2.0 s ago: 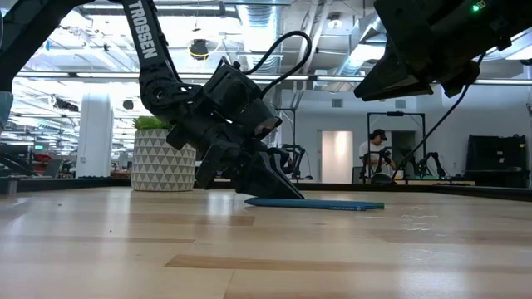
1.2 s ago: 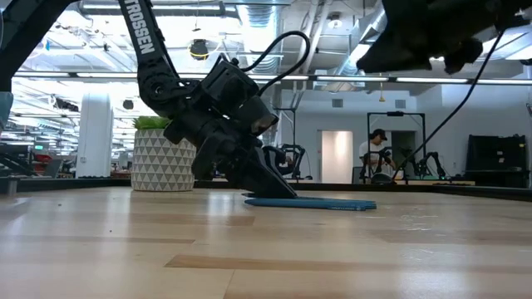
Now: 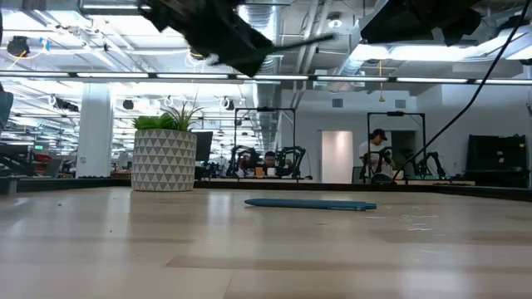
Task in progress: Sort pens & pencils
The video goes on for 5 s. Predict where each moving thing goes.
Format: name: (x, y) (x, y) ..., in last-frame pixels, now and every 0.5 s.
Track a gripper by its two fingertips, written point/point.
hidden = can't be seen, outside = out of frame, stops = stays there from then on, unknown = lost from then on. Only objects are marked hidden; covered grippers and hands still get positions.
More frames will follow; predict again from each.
teal cup: (3, 116) (3, 116) (3, 116) (3, 116) (3, 116) (7, 116) (15, 114) (23, 113) stops
robot's left gripper: (251, 57)/(250, 56) (200, 9)/(198, 8) outside outside outside outside outside outside outside outside (134, 31)/(131, 28)
robot's right gripper: (363, 35)/(370, 39) (362, 33)/(369, 39) (361, 35)/(367, 40) (360, 34)/(367, 40) (359, 32)/(366, 38) (354, 36)/(361, 43) (355, 36)/(362, 42) (354, 36)/(361, 43) (354, 36)/(361, 43) (353, 36)/(360, 42) (341, 55)/(348, 60)

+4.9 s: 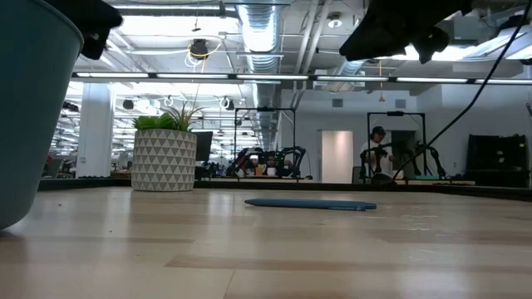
blue pen: (311, 204) (311, 204) (311, 204) (311, 204) (311, 204) (311, 204) (311, 204) (310, 204) (306, 204) (298, 204) (288, 205)
robot's left gripper: (121, 22)/(117, 18) (165, 63)/(163, 61) (187, 101)/(185, 100) (189, 104)/(188, 103) (191, 99)/(190, 97) (191, 99)/(190, 98) (191, 99)/(190, 98) (191, 99)/(190, 98) (191, 99)/(190, 98) (190, 102)/(189, 100) (188, 105)/(187, 104)
robot's right gripper: (342, 51)/(349, 57) (346, 84)/(351, 87) (351, 107)/(352, 111) (317, 153)/(320, 153) (310, 174)/(314, 175) (321, 186)/(324, 186) (326, 191)/(329, 190) (330, 196)/(331, 196) (315, 190)/(317, 191) (288, 217)/(292, 216) (268, 221)/(274, 219)

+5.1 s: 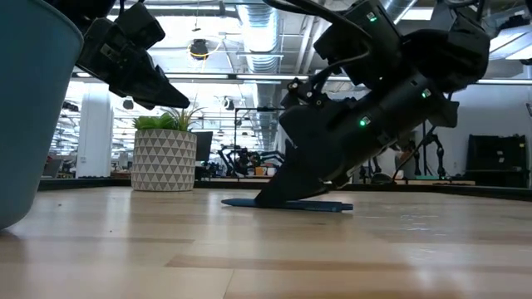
blue pen: (288, 205) (288, 205) (288, 205) (288, 205) (286, 204) (285, 204) (288, 139) hidden hidden hidden hidden
robot's left gripper: (188, 105)/(187, 104) (187, 104)/(186, 103) (186, 106)/(185, 104) (186, 106)/(185, 104) (186, 106)/(184, 105) (175, 122)/(174, 121) stops
robot's right gripper: (267, 220)/(273, 219) (267, 222)/(273, 220) (268, 226)/(275, 223) (268, 226)/(274, 223) (264, 221)/(268, 220) (260, 216)/(264, 215) (251, 140)/(255, 141) (272, 78)/(275, 81) (346, 19)/(343, 26) outside outside

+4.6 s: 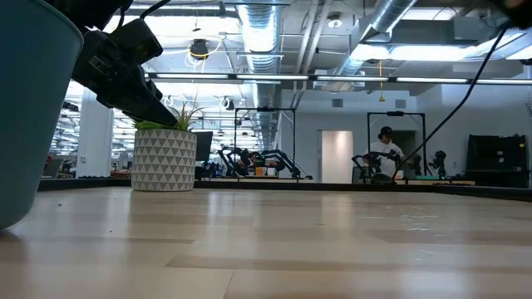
clear plastic cup: hidden hidden hidden hidden hidden (518, 130) (499, 134) (493, 135) stops
robot's left gripper: (175, 123)/(174, 122) (175, 123)/(173, 122) (174, 124)/(173, 122) (174, 124)/(173, 122) (174, 124)/(173, 122) (174, 124)/(173, 122) (174, 124)/(173, 122) (174, 124)/(173, 122) (182, 111)/(181, 109) (160, 6)/(157, 2) (113, 0)/outside

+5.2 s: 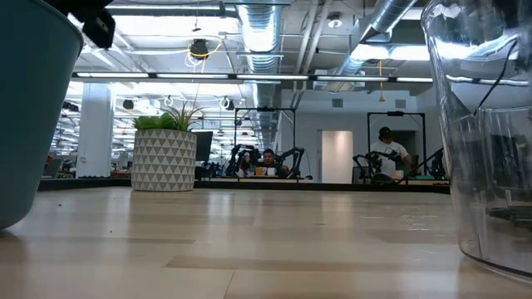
robot's left gripper: outside outside outside (168, 4)/(166, 0) (166, 9)/(164, 6) (150, 14)/(147, 10) (154, 57)/(154, 54) (154, 65)/(153, 63) (152, 67)/(152, 64) (151, 74)/(150, 72) (144, 90)/(143, 88)
robot's right gripper: outside outside outside (390, 15)/(386, 22) (386, 20)/(380, 27) (377, 54)/(374, 59) (389, 53)/(386, 59) (393, 66)/(390, 71) (396, 70)/(393, 75) (396, 77)/(394, 82) (397, 80)/(394, 85)

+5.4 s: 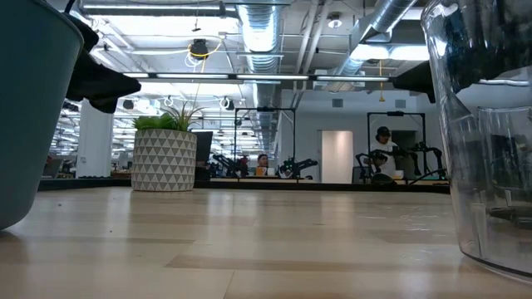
robot's left gripper: (139, 90)/(137, 88) (139, 94)/(137, 92) (138, 123)/(136, 121) (138, 120)/(136, 119) (132, 102)/(128, 100) (130, 107)/(127, 105) (137, 115)/(135, 113) (139, 83)/(136, 79) (139, 80)/(136, 77) (136, 65)/(133, 61) (135, 66)/(132, 62)
robot's right gripper: (397, 80)/(394, 85) (398, 86)/(396, 90) (397, 95)/(395, 99) (397, 106)/(394, 110) (403, 130)/(401, 133) (408, 151)/(407, 153) (406, 148)/(405, 150) (404, 85)/(400, 89) (411, 73)/(408, 77) (408, 68)/(406, 71) (417, 72)/(412, 76)

